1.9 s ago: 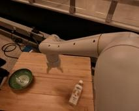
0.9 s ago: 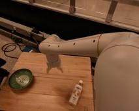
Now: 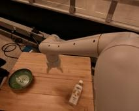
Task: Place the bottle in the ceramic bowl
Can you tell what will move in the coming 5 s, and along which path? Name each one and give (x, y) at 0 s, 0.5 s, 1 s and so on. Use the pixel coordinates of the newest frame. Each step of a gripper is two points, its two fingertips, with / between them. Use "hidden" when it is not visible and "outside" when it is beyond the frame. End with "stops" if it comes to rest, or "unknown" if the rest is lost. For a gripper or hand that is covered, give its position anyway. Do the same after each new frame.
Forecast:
plastic bottle with white label: (76, 94) (76, 94) (76, 94) (76, 94) (76, 94) (76, 94) (76, 94) (76, 94) (76, 95) (78, 97) (77, 97)
robot's right gripper: (49, 72)/(63, 71) (51, 72)/(64, 71) (64, 73)/(78, 74) (69, 73)/(83, 76) (70, 73)/(84, 76) (76, 78)/(89, 81) (76, 80)/(88, 85) (75, 82)/(88, 86) (76, 86)/(88, 90) (74, 91)/(86, 94) (78, 91)/(81, 92)

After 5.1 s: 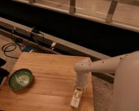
plastic bottle with white label: (77, 96) (73, 88) (61, 81) (58, 80) (56, 79) (48, 75) (35, 70) (26, 74) (21, 77) (19, 76) (19, 75)
robot's right gripper: (79, 90)/(80, 91) (75, 80)/(76, 80) (62, 74)/(63, 74) (57, 73)/(58, 73) (57, 72)/(58, 72) (48, 69)/(49, 69) (34, 64)/(35, 64) (24, 68)/(25, 68) (17, 71)/(18, 71) (14, 70)/(15, 69) (13, 68)/(16, 67)

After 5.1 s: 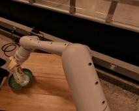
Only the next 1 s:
robot's right gripper: (13, 68)/(17, 66) (8, 70)/(21, 64) (7, 71)/(21, 64)

